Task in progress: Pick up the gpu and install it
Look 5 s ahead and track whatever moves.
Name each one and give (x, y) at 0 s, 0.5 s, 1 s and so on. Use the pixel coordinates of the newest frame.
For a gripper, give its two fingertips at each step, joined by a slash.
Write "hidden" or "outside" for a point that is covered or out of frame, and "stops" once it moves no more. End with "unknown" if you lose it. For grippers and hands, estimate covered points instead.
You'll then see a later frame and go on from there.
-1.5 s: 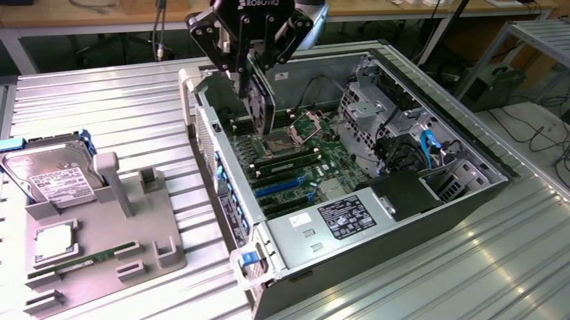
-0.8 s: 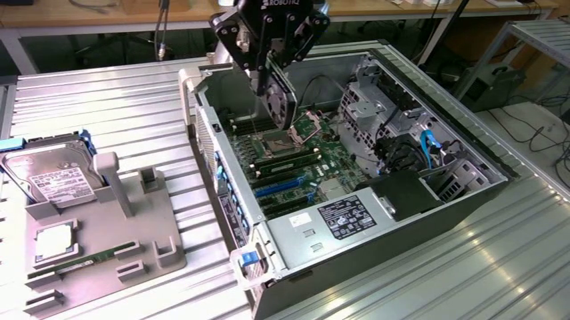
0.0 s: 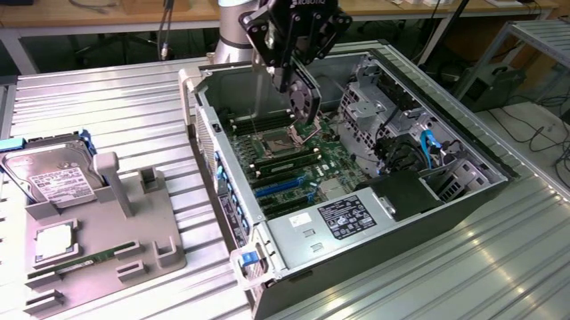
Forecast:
graphics card with fan: (290, 83) (299, 81) (307, 80) (316, 79) (324, 77) (331, 77) (338, 76) (344, 75) stops
gripper: (293, 85)/(281, 87) (304, 83)/(292, 86) (310, 83)/(298, 85) (319, 81)/(307, 83) (326, 80)/(315, 82) (334, 79)/(324, 82) (344, 79)/(334, 81) stops

